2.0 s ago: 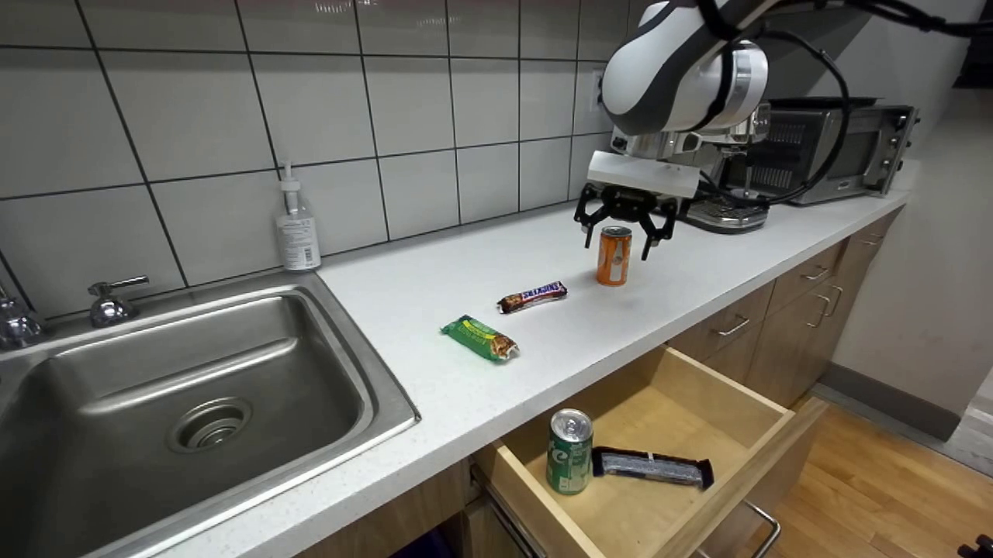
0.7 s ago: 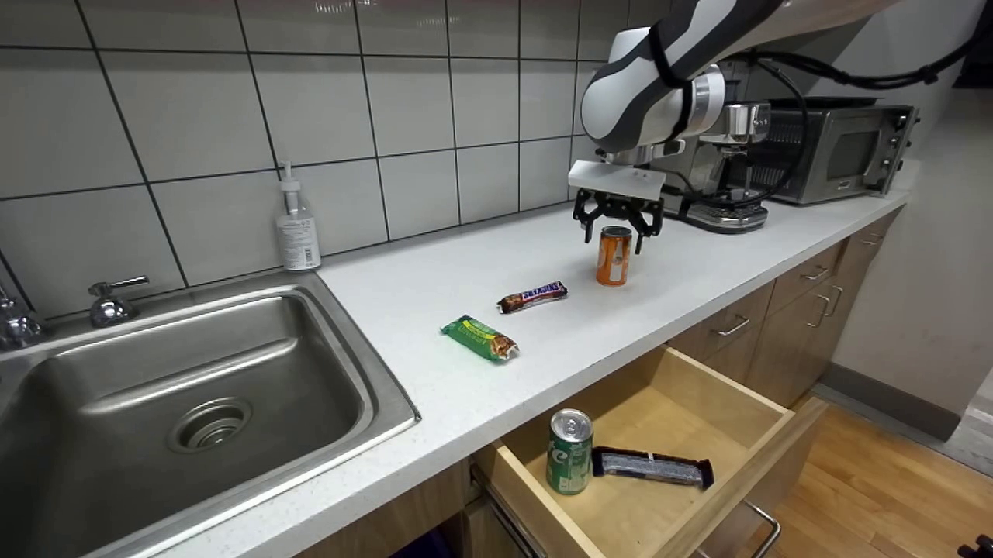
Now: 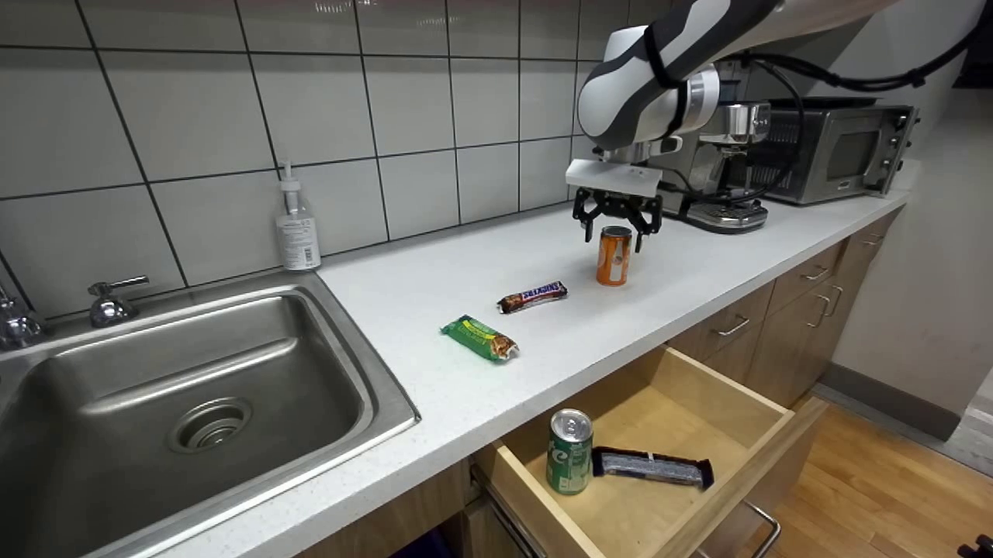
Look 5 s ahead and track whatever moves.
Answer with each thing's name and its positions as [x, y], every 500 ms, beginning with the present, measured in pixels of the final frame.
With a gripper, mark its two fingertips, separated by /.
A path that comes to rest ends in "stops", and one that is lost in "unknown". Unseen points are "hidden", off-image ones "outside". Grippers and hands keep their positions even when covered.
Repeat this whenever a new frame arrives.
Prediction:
orange soda can: [613, 256] [611, 256] [612, 254] [617, 247] [629, 246] [647, 254] [663, 271] [678, 294] [688, 314] [690, 326] [691, 339]
gripper: [638, 249]/[591, 241] [629, 251]/[598, 246] [628, 250]/[597, 245] [634, 240]/[602, 235] [648, 239]/[614, 235] [666, 246]/[629, 243] [689, 261]/[648, 260] [701, 283]/[657, 284] [719, 302]/[674, 306] [726, 317]/[681, 322] [720, 328]/[676, 334]

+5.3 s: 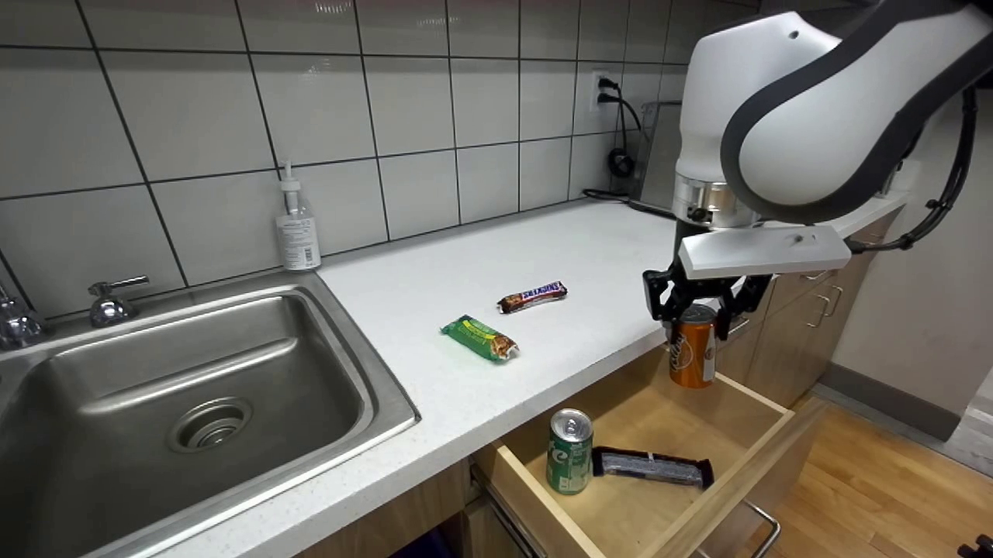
orange soda can: [692, 346] [683, 357] [674, 380] [673, 397] [673, 405] [671, 409] stops
gripper: [717, 335]/[673, 340] [706, 348]/[664, 353] [697, 369]/[656, 376] [694, 389]/[655, 396] [693, 395]/[656, 403] [691, 401]/[652, 407] [696, 398]/[645, 404] [694, 371]/[635, 378] [710, 354]/[648, 366] [726, 340]/[662, 357] [736, 340]/[673, 360]

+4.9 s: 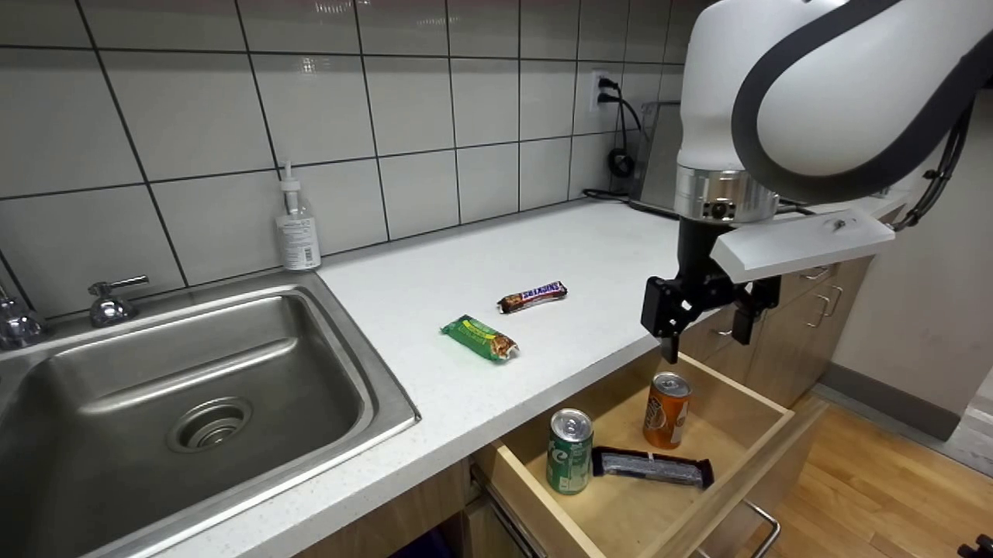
gripper: [735, 340]/[672, 359] [739, 340]/[675, 360] [739, 340]/[675, 360] [737, 351]/[675, 374] [772, 377]/[716, 409] [819, 411]/[775, 452] [831, 429]/[797, 478] [810, 440]/[778, 489] [811, 465]/[780, 517] [811, 484]/[782, 540] [808, 496]/[780, 553]

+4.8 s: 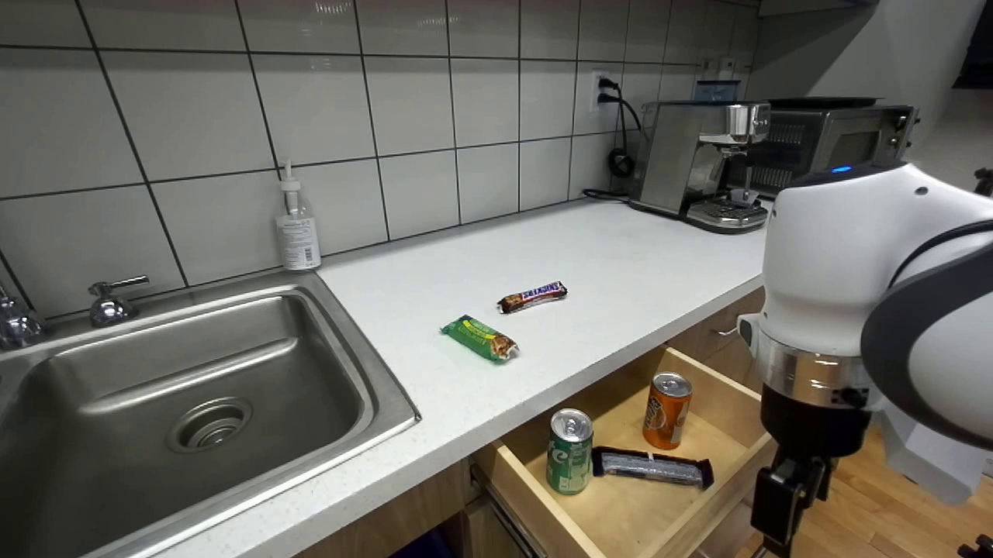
orange soda can: [666, 411] [666, 411] [666, 411] [666, 411] [666, 411] [666, 411] [666, 411] [661, 407] [650, 399] [639, 392] [629, 385]
wooden drawer: [652, 465] [652, 465] [652, 465] [652, 465] [652, 465] [652, 465] [652, 465] [646, 463] [635, 458] [624, 454] [615, 450]
green soda can: [569, 453] [569, 453] [569, 453] [569, 453] [569, 453] [569, 453] [569, 453] [565, 448] [555, 438] [547, 431] [541, 426]
black and silver snack bar: [652, 467] [652, 467] [652, 467] [652, 467] [652, 467] [652, 467] [652, 467] [646, 462] [633, 452] [621, 443] [610, 434]
gripper: [808, 494]/[779, 550] [808, 496]/[779, 553] [808, 496]/[779, 553] [808, 496]/[779, 553] [808, 496]/[779, 553] [808, 497]/[779, 554] [787, 483]/[760, 539] [770, 471]/[743, 525] [750, 463]/[720, 512] [729, 449]/[697, 494] [715, 438]/[680, 479]

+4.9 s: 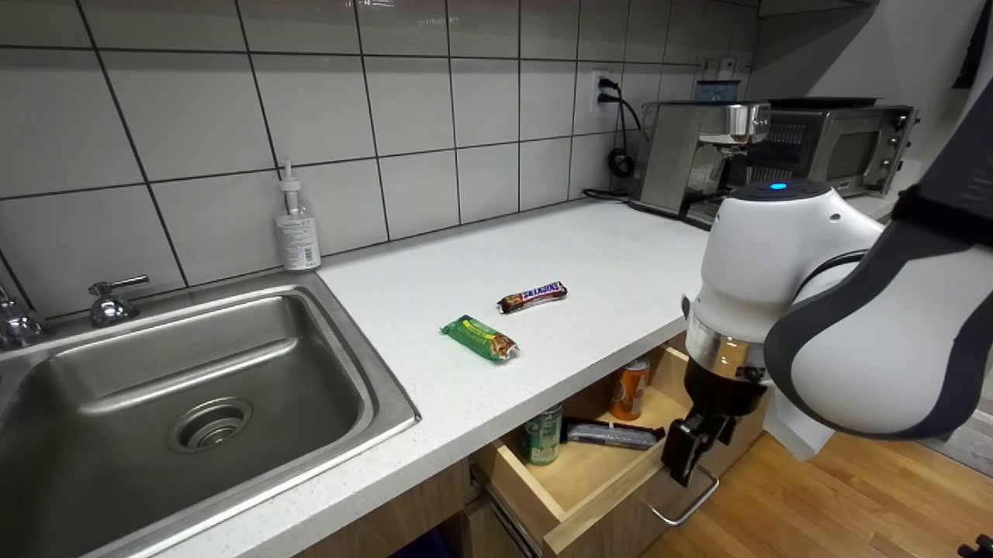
wooden drawer: [616, 451] [607, 447] [600, 444] [593, 441] stops
black and silver snack bar: [611, 436] [600, 425] [589, 418] [581, 411] stops
gripper: [716, 439]/[682, 480] [702, 425]/[667, 463] [691, 416]/[656, 452] [680, 407]/[644, 440] [673, 400]/[638, 432] [685, 407]/[649, 440] [726, 423]/[690, 460] [759, 409]/[723, 449] [779, 382]/[744, 421] [794, 351]/[756, 386] [795, 340]/[758, 374]

